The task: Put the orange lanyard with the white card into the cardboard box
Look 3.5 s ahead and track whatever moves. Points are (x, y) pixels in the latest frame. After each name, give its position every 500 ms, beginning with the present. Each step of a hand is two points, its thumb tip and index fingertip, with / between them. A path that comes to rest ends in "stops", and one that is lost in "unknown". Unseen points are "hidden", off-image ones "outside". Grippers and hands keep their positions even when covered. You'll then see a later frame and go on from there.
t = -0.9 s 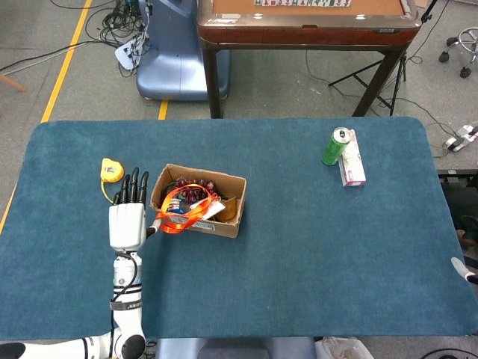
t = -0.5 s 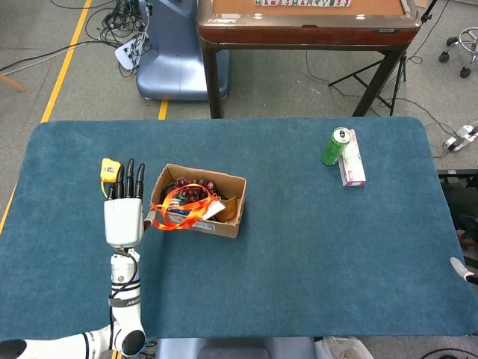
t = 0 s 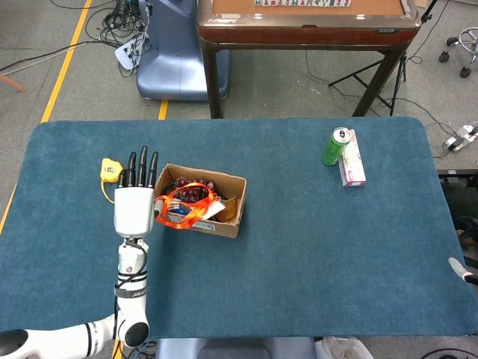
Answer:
left robot hand: (160, 201)/(156, 153) (183, 191)/(188, 140) (193, 193)/(199, 141) (184, 201)/(189, 149) (166, 217)/(167, 164) (152, 232)/(148, 181) (141, 245)/(132, 197) (105, 269)/(94, 221)
right robot hand: (450, 259)/(458, 217) (449, 260)/(456, 217) (447, 260)/(453, 218) (442, 261)/(446, 220) (442, 261)/(447, 220) (445, 261)/(452, 219) (450, 260)/(456, 218) (438, 260)/(442, 220)

